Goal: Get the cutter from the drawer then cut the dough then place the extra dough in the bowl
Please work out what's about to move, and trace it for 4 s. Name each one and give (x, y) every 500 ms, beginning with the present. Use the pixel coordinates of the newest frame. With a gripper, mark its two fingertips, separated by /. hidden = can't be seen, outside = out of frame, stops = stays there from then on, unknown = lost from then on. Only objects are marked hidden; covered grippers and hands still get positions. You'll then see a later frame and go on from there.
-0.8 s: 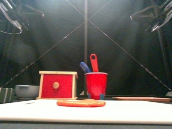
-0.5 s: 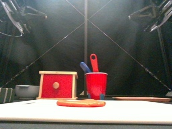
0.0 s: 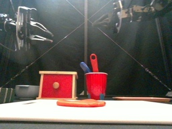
red drawer with wooden knob: (57, 86) (57, 86) (57, 86) (57, 86) (57, 86) (57, 86) (56, 86) (54, 85) (52, 84)
left gripper: (53, 36)/(52, 41) (55, 56)/(51, 64) (57, 70)/(50, 78) (58, 82)/(50, 89) (59, 83)/(52, 90) (59, 84)/(54, 89) (59, 84)/(53, 88) (57, 82)/(50, 88) (55, 81)/(47, 87)
right gripper: (92, 25)/(94, 26) (70, 57)/(71, 58) (66, 65)/(69, 66) (63, 72)/(66, 72) stops

